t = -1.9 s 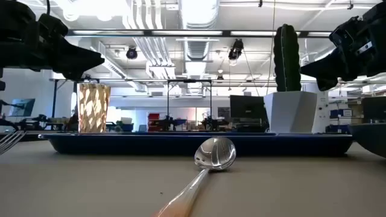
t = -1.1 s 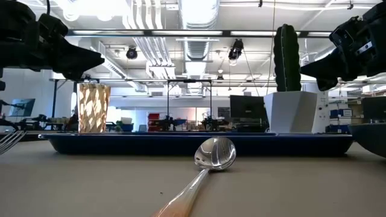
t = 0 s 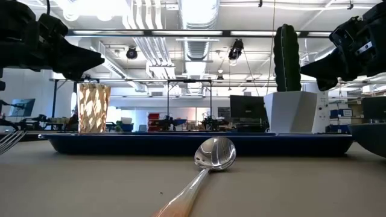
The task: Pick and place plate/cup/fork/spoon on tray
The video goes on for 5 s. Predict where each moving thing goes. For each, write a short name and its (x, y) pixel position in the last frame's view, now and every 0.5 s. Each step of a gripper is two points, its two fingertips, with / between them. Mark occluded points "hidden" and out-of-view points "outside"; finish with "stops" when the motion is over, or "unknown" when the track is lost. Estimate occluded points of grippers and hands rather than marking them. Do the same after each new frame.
left gripper: (101, 55)/(104, 60) (101, 55)/(104, 60) (101, 55)/(104, 60) (101, 55)/(104, 60) (101, 55)/(104, 60) (101, 52)/(104, 58) (94, 33)/(101, 41) (68, 0)/(87, 0) outside outside outside
right gripper: (300, 68)/(299, 72) (300, 68)/(299, 72) (300, 68)/(299, 72) (300, 68)/(299, 72) (300, 63)/(299, 68) (299, 63)/(297, 67) (296, 55)/(295, 59) (299, 23)/(298, 27) outside outside (305, 13)/(302, 13)

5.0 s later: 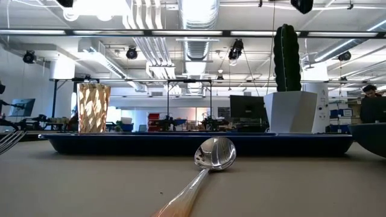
dark round plate: (375, 140) (375, 140) (375, 140) (375, 140) (375, 140) (375, 140) (375, 140) (365, 149) (295, 124) (224, 99) (218, 126)
right gripper: (305, 13)/(302, 13) (310, 45)/(308, 43) (362, 40)/(358, 39) outside outside outside outside outside outside (262, 96)/(264, 94) (258, 124)/(261, 122)

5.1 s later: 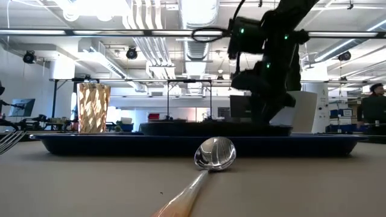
amber faceted cup: (93, 111) (93, 111) (93, 111) (93, 111) (93, 111) (93, 111) (94, 111) (102, 96) (115, 61) (116, 44) (134, 81)
left gripper: outside outside outside outside (98, 47)/(108, 45) (97, 76)/(107, 74) (93, 93)/(99, 92) (99, 88)/(102, 85) (107, 58)/(110, 55) (108, 42)/(112, 39) (128, 77)/(131, 74)

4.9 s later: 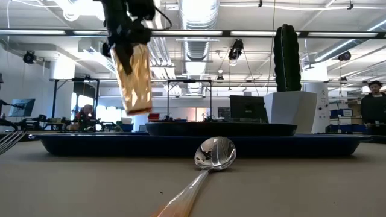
amber faceted cup: (134, 78) (134, 93) (133, 102) (131, 107) (137, 107) (142, 107) stops
left gripper: (128, 75)/(131, 71) (128, 87)/(132, 84) (127, 93)/(131, 91) (125, 96)/(128, 93) (131, 96)/(134, 92) (140, 89)/(144, 86) (147, 37)/(151, 32) outside outside outside outside
right gripper: outside outside outside outside outside outside (252, 11)/(250, 8) (289, 75)/(285, 74) (297, 104)/(293, 102) (295, 120)/(292, 118) (295, 125)/(292, 123)

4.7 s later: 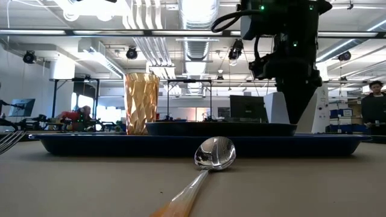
dark round plate: (221, 131) (219, 131) (217, 131) (214, 131) (206, 131) (197, 131) stops
right gripper: (295, 126)/(292, 124) (295, 124)/(292, 123) (294, 122)/(291, 121) (291, 126)/(288, 124) (265, 125)/(262, 123) (240, 93)/(237, 90) (215, 21)/(213, 18) outside outside outside (150, 134)/(213, 145)

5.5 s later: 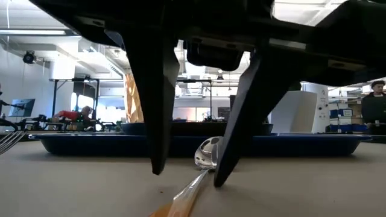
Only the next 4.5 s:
metal spoon with wooden handle: (200, 178) (205, 178) (225, 178) (239, 147) (304, 39) (281, 44) (304, 65) (296, 94) (293, 122) (294, 136)
right gripper: (157, 174)/(218, 186) (190, 182)/(238, 189) (216, 186)/(235, 188) (222, 154)/(239, 156) (270, 57)/(276, 55) (269, 50)/(274, 48) (299, 68)/(305, 67) (296, 99)/(302, 97) (293, 127)/(300, 126) (294, 140)/(302, 140)

